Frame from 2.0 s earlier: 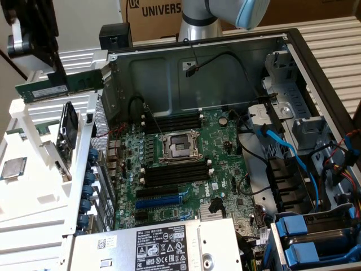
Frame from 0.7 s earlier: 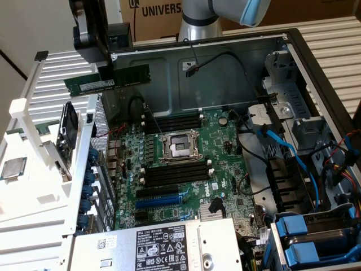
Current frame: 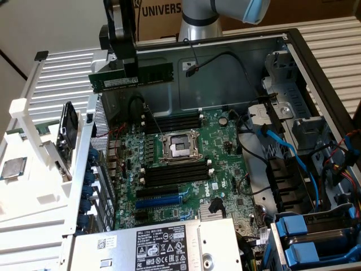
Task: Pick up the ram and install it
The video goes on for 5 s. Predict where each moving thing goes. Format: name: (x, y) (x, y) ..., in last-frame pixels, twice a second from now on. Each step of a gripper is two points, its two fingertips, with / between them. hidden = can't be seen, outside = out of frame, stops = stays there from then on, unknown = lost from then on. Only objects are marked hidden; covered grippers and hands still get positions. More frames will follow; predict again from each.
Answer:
green RAM stick: (132, 77) (151, 75) (167, 73) (171, 70) (173, 68) (173, 68) (173, 68) (172, 68) (171, 68) (171, 70) (172, 72)
black robot gripper: (131, 77)/(132, 74) (151, 74)/(151, 71) (168, 72)/(168, 69) (172, 69)/(172, 66) (173, 67)/(173, 64) (173, 67)/(173, 64) (173, 67)/(173, 64) (172, 67)/(172, 64) (171, 67)/(171, 64) (171, 69)/(171, 66) (172, 71)/(172, 68)

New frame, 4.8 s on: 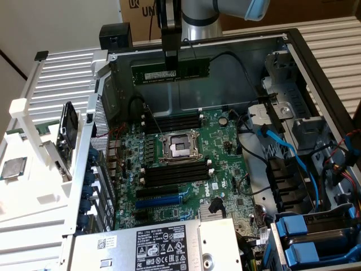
green RAM stick: (171, 71) (173, 74) (173, 76) (173, 76) (173, 79) (173, 82) (173, 85) (173, 87) (173, 92) (173, 96) (173, 99)
black robot gripper: (171, 70)/(171, 67) (173, 73)/(173, 70) (174, 74)/(174, 71) (174, 74)/(174, 71) (174, 77)/(174, 74) (173, 80)/(173, 77) (173, 83)/(173, 80) (173, 86)/(173, 84) (173, 91)/(173, 88) (174, 96)/(174, 93) (174, 98)/(174, 95)

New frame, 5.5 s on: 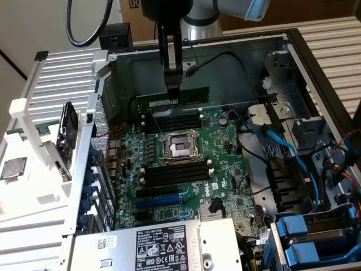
green RAM stick: (173, 99) (173, 100) (173, 102) (174, 103) (174, 104) (174, 106) (174, 110) (174, 114) (175, 118) (175, 121) (175, 123)
black robot gripper: (174, 99)/(174, 96) (174, 100)/(174, 97) (174, 101)/(174, 98) (174, 102)/(174, 100) (174, 104)/(174, 101) (174, 106)/(174, 103) (174, 109)/(174, 106) (175, 114)/(175, 111) (175, 118)/(175, 115) (175, 122)/(175, 119) (175, 123)/(175, 120)

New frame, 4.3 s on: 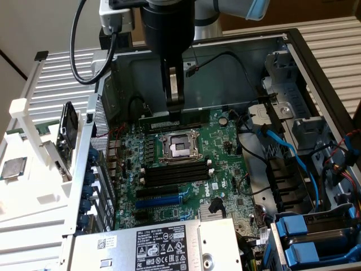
green RAM stick: (175, 120) (175, 122) (176, 124) (176, 127) (176, 129) (177, 131) (177, 134) (178, 137) (178, 140) (178, 145) (177, 149)
black robot gripper: (175, 121)/(175, 118) (175, 123)/(175, 120) (176, 125)/(176, 122) (176, 127)/(176, 124) (176, 129)/(176, 126) (177, 132)/(177, 129) (177, 134)/(177, 132) (177, 137)/(177, 134) (177, 141)/(177, 138) (177, 145)/(177, 142) (176, 150)/(176, 147)

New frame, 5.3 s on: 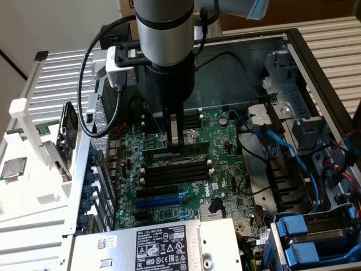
green RAM stick: (176, 152) (176, 155) (176, 158) (176, 159) (176, 160) (176, 161) (176, 163) (177, 164) stops
black robot gripper: (175, 152)/(175, 150) (175, 156)/(175, 153) (175, 158)/(175, 155) (175, 159)/(175, 156) (176, 160)/(176, 158) (176, 162)/(176, 159) (177, 164)/(177, 161) (177, 165)/(177, 162) stops

